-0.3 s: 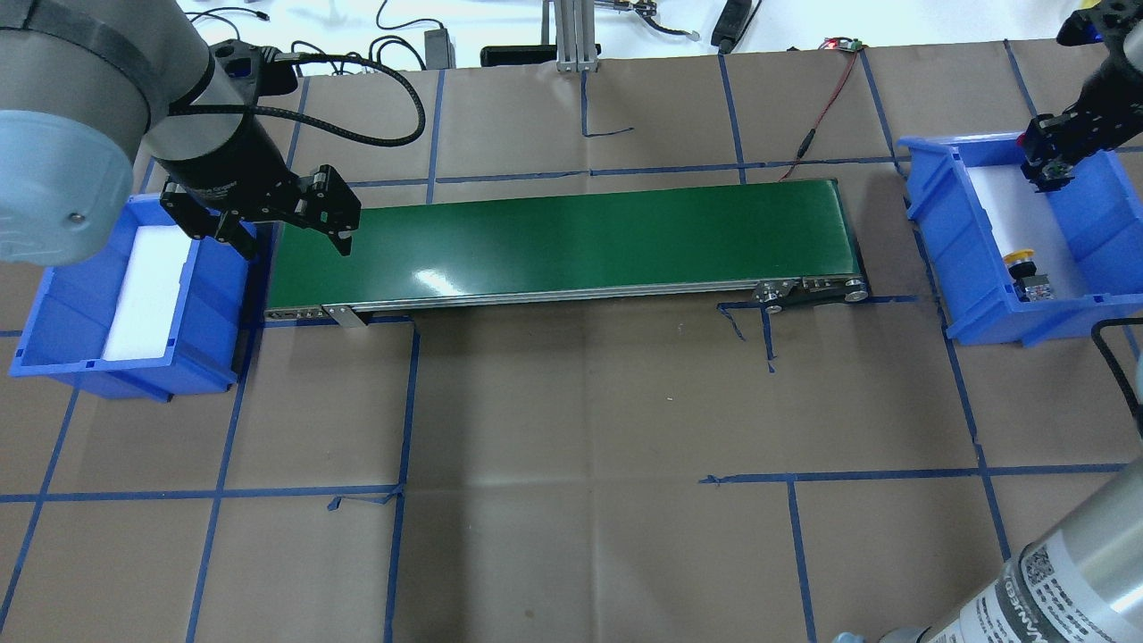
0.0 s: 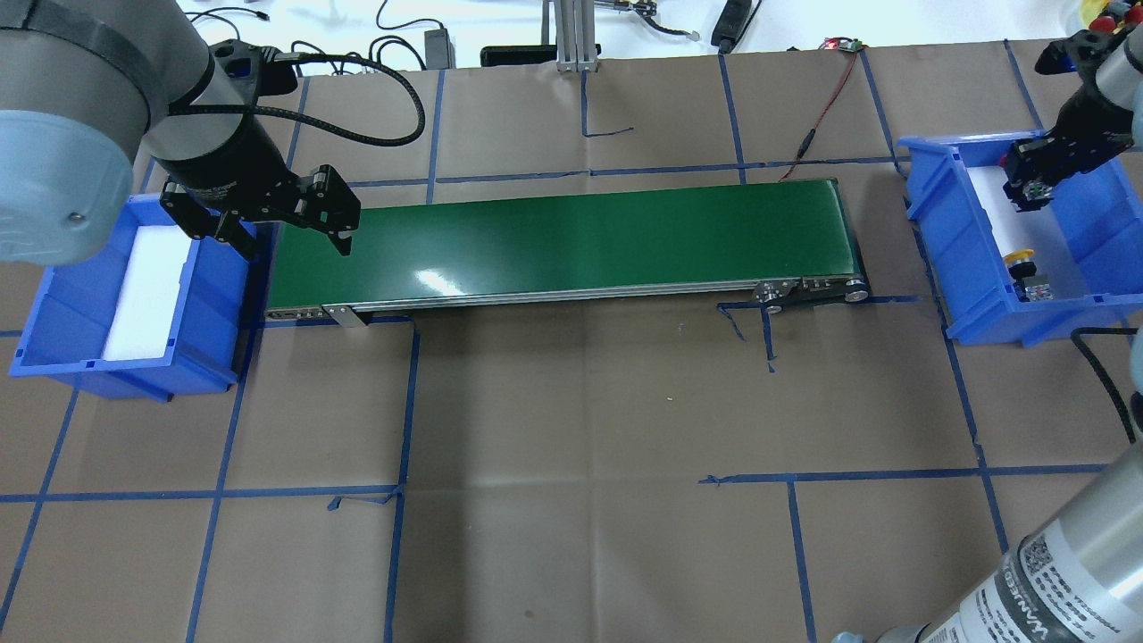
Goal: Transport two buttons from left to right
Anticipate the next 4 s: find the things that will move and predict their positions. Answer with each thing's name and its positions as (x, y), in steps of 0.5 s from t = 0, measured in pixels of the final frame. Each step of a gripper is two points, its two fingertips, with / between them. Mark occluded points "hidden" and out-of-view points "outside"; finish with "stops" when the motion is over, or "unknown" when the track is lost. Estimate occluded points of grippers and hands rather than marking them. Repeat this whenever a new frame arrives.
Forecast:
red-capped push button: (1025, 186) (1016, 194) (1008, 202) (1000, 209) stops
robot's right gripper: (1013, 191)/(1041, 187) (993, 216)/(1020, 214) (981, 215)/(1027, 212) (1009, 172)/(1078, 167) (1014, 109)/(1099, 103) (829, 104)/(918, 103) (776, 172)/(872, 164) (782, 180)/(881, 172) (782, 179)/(882, 175)

